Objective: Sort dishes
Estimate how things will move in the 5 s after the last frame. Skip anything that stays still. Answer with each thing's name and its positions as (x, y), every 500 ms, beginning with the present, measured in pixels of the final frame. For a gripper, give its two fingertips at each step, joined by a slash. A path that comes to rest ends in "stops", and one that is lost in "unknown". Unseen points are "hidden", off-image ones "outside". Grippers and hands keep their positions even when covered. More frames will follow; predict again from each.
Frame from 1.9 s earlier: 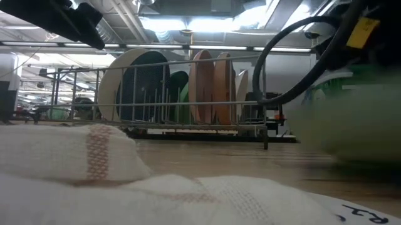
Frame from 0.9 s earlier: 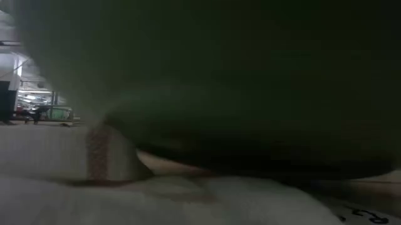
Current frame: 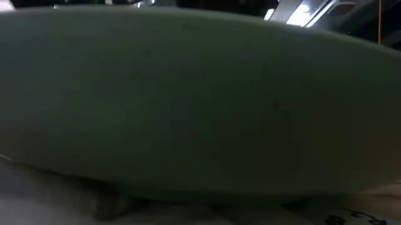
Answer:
pale green plate: (188, 106) (188, 106) (191, 109) (198, 117) (206, 125) (207, 126) stops
right gripper: outside outside outside outside (292, 63)/(332, 41) (290, 88)/(331, 74) (297, 105)/(336, 103) (304, 117)/(337, 123) (308, 118)/(325, 122) (292, 117)/(304, 116) (281, 116)/(295, 116)

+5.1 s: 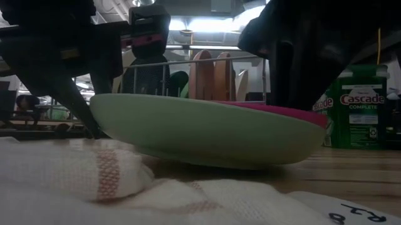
pale green plate: (208, 129) (209, 129) (213, 130) (229, 128) (251, 130) (268, 137) (285, 144) (296, 149) stops
pink plate: (232, 121) (233, 121) (234, 120) (241, 110) (251, 100) (240, 75) (228, 50) (199, 22) (160, 2) (159, 3) (188, 0)
left gripper: (97, 139)/(110, 116) (99, 139)/(111, 116) (102, 139)/(114, 115) (116, 138)/(127, 111) (118, 134)/(135, 110) (86, 109)/(107, 95) (55, 85)/(78, 80) (24, 45)/(49, 50) (4, 10)/(28, 13) (2, 12)/(25, 6) (3, 12)/(50, 13)
right gripper: (279, 116)/(294, 116) (292, 120)/(321, 132) (305, 122)/(341, 142) (314, 113)/(336, 127) (304, 103)/(320, 111) outside outside outside outside outside outside

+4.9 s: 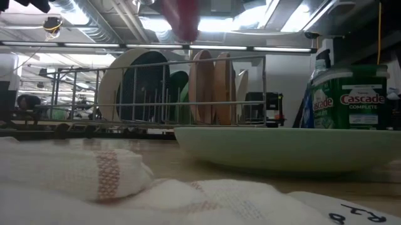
pink plate: (180, 0) (217, 1) (190, 4) (162, 6) (158, 15) (164, 30) (164, 45) (163, 52) (163, 60) (161, 65) (158, 68)
left gripper: (3, 12)/(48, 13) (3, 12)/(58, 13) stops
right gripper: outside outside outside outside outside outside (159, 4)/(167, 9) (158, 12)/(165, 17) (160, 21)/(167, 26) (159, 27)/(166, 31) (155, 31)/(162, 35)

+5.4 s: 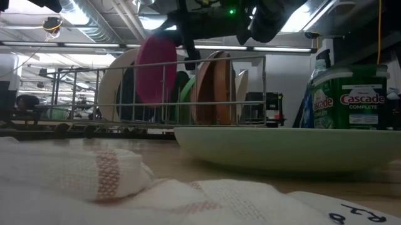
pink plate: (156, 70) (157, 83) (153, 84) (156, 85) (161, 88) (161, 88) (160, 88) (161, 88) (159, 85) (158, 83) (158, 82)
right gripper: (152, 34)/(159, 38) (155, 43)/(162, 48) (155, 42)/(160, 49) (161, 46)/(165, 52) (167, 52)/(171, 54) (167, 53)/(171, 55) (164, 52)/(168, 54) (164, 49)/(170, 57) (162, 46)/(170, 54) (161, 43)/(169, 50) (162, 42)/(170, 49)

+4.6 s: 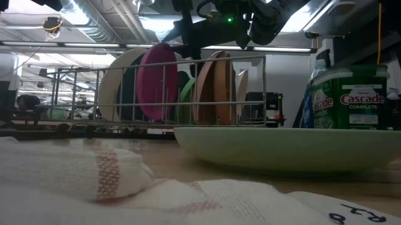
pink plate: (157, 82) (158, 82) (159, 83) (160, 83) (163, 88) stops
right gripper: (161, 43)/(169, 49) (163, 42)/(170, 49) (164, 41)/(172, 50) (166, 40)/(173, 51) (169, 46)/(174, 55) (165, 48)/(172, 55) (164, 50)/(172, 56) (165, 51)/(173, 58) (165, 52)/(174, 59) (170, 43)/(177, 51) (171, 13)/(182, 22)

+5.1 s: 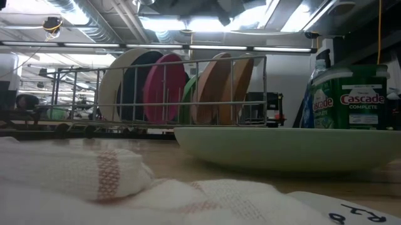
pale green plate: (296, 149) (296, 149) (296, 149) (296, 149) (296, 149) (296, 149) (296, 149) (297, 149) (298, 147) (303, 146) (296, 112)
right gripper: (170, 6)/(183, 15) outside outside outside outside (346, 94)/(367, 114) (335, 133)/(373, 122) (325, 136)/(353, 145) (320, 137)/(342, 169) (313, 138)/(331, 175) (304, 141)/(311, 161)

